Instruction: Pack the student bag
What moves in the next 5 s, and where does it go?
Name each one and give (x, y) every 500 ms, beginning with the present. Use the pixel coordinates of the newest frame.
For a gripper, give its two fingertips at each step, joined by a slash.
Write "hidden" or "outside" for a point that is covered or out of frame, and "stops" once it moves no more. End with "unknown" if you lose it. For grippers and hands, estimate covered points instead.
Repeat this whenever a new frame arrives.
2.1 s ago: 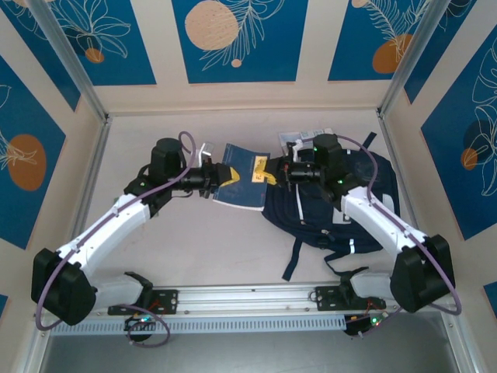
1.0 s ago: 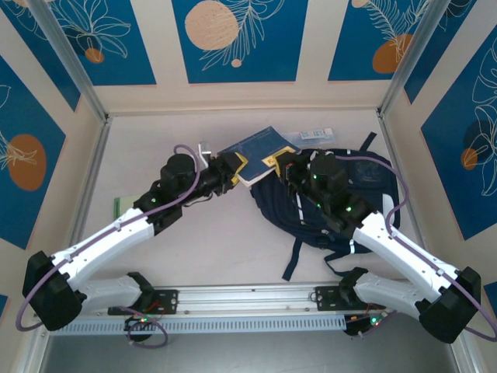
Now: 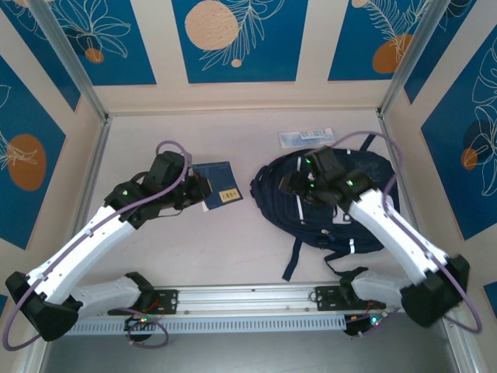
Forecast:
blue book with yellow label: (217, 186) (223, 185) (230, 184) (237, 183) (261, 180) (280, 177) hidden hidden hidden hidden hidden
navy backpack: (327, 200) (324, 200) (321, 201) (318, 201) (306, 202) (297, 203) (298, 202) (302, 203) (305, 206) stops
small green notebook: hidden hidden hidden (136, 207) (136, 207) (136, 207) (136, 207) (136, 207) (136, 207) (147, 205) (178, 215)
robot's left gripper: (206, 188)/(207, 188) (200, 192)/(202, 191) (201, 193)/(203, 192) (223, 186)/(224, 185) (251, 180)/(252, 179) (281, 182)/(282, 182) (287, 190)/(300, 185) (216, 175)/(230, 166) (141, 194)/(157, 180) (151, 201)/(161, 190) (198, 213)/(207, 202)
robot's right gripper: (286, 187)/(304, 196) (283, 192)/(307, 194) (289, 192)/(290, 192) (297, 189)/(298, 189) (294, 180)/(294, 181) (293, 175)/(294, 176) (301, 174)/(301, 174) (299, 173)/(300, 173) (285, 179)/(305, 179) (275, 192)/(294, 192) (258, 205)/(275, 205)

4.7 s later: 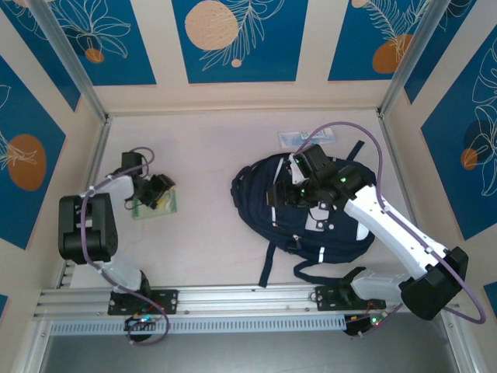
small green notebook: (154, 203) (193, 223) (193, 223) (193, 224) (201, 229) (207, 231) (209, 228) (210, 225) (205, 212) (200, 200) (203, 202)
robot's left gripper: (165, 201)/(174, 189) (200, 224)/(210, 214) (171, 214)/(183, 203) (175, 218)/(186, 209) (182, 237)/(193, 229) (185, 239)/(196, 230) (192, 230)/(201, 221) (203, 225)/(206, 220) (200, 219)/(202, 216) (191, 203)/(194, 200) (195, 205)/(198, 202)
robot's right gripper: (271, 199)/(289, 199) (249, 208)/(266, 208) (219, 219)/(234, 217) (217, 229)/(229, 228) (220, 224)/(233, 224) (221, 227)/(230, 228) (227, 225)/(233, 226) (225, 226)/(230, 227) (226, 220)/(237, 222) (249, 197)/(272, 197) (263, 186)/(292, 187)

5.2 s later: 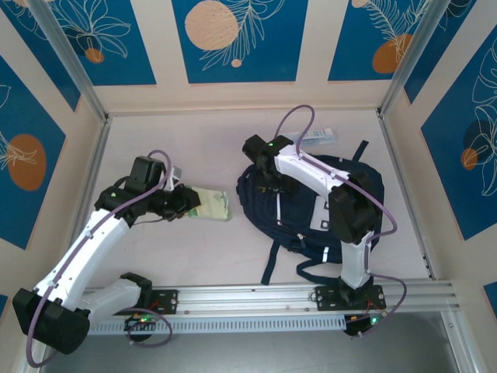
navy backpack: (312, 207) (313, 207) (307, 205) (301, 203) (295, 200) (293, 197) (292, 197) (291, 197) (294, 199) stops
small green notebook: (204, 203) (215, 186) (230, 180) (245, 175) (257, 170) hidden hidden hidden hidden hidden hidden
robot's left gripper: (198, 206)/(201, 204) (208, 188)/(212, 187) (227, 185)/(230, 184) (247, 173)/(250, 172) (263, 176)/(266, 174) (300, 190)/(305, 186) (251, 168)/(263, 159) (233, 182)/(244, 178) (236, 203)/(247, 202) (224, 208)/(235, 208) (220, 210)/(231, 210)
robot's right gripper: (267, 189)/(289, 191) (280, 186)/(280, 186) (288, 187)/(288, 187) (295, 186)/(295, 186) (299, 167)/(299, 167) (294, 158)/(294, 159) (291, 162)/(292, 162) (278, 164)/(278, 164) (269, 153)/(285, 160) (276, 188)/(288, 191) (252, 195)/(263, 199)

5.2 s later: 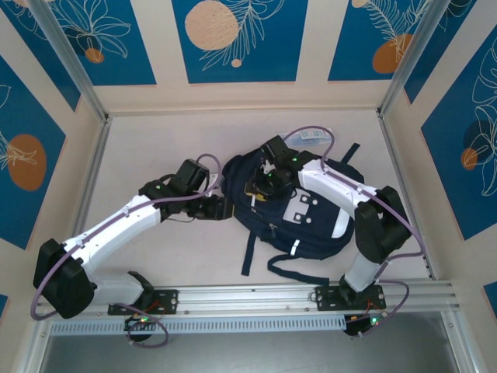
navy backpack: (293, 202) (293, 199) (294, 197) (294, 194) (295, 194) (295, 194) (295, 194) stops
robot's left gripper: (220, 213)/(231, 213) (242, 227)/(253, 233) (251, 218)/(259, 227) (251, 230)/(258, 238) (253, 228)/(259, 235) (257, 229)/(257, 229) (253, 228)/(253, 228) (245, 222)/(254, 234) (252, 223)/(259, 237) (258, 214)/(267, 229) (268, 214)/(271, 220)
robot's right gripper: (248, 193)/(254, 196) (257, 176)/(257, 176) (261, 171)/(261, 171) (264, 168)/(265, 169) (264, 172)/(265, 172) (266, 171)/(266, 172) (268, 173)/(268, 173) (273, 166)/(273, 167) (278, 163)/(278, 163) stops

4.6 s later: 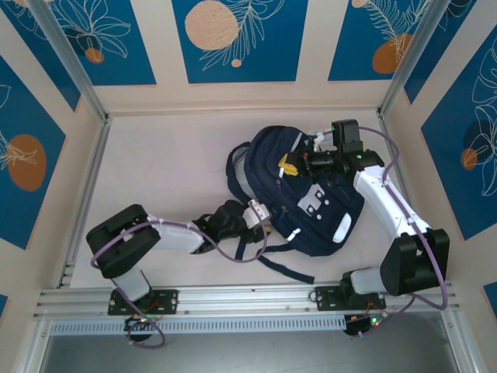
navy backpack: (296, 190) (296, 190) (297, 194) (299, 192) (302, 189) (299, 182) (292, 179) stops
robot's left gripper: (261, 212)/(269, 227) (269, 216)/(270, 218) (264, 223)/(264, 223) (265, 231)/(265, 231) (283, 222)/(283, 222) stops
robot's right gripper: (279, 164)/(279, 165) (279, 164)/(279, 164) (289, 156)/(295, 164) (294, 204)/(305, 211) (314, 237)/(325, 252) (318, 216)/(324, 230) (322, 206)/(327, 216) (305, 201)/(311, 217) (304, 209)/(307, 225) (308, 222)/(310, 239) (305, 213)/(306, 228)

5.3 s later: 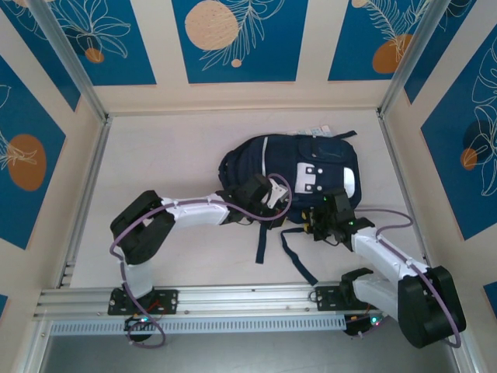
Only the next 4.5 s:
navy backpack: (291, 178) (292, 177) (293, 176) (295, 176) (298, 175) (302, 177) (303, 177) (305, 178) (307, 179) (309, 177)
clear plastic pencil case: (304, 136) (303, 135) (302, 134) (301, 133) (297, 132) (294, 131) (293, 131) stops
robot's left gripper: (285, 221)/(285, 221) (280, 217)/(280, 217) (271, 216)/(271, 216) (255, 212)/(255, 212) (246, 213)/(246, 213) (266, 226)/(266, 226) (270, 227)/(270, 227) (266, 226)/(266, 226) (252, 221)/(252, 221) (245, 218)/(245, 218)
robot's right gripper: (304, 215)/(304, 222) (306, 216)/(306, 216) (311, 216)/(311, 217) (316, 215)/(316, 215) (319, 203)/(322, 212) (304, 208)/(313, 223) (292, 217)/(296, 225) (299, 219)/(299, 219) (307, 221)/(307, 222) (310, 214)/(310, 214)

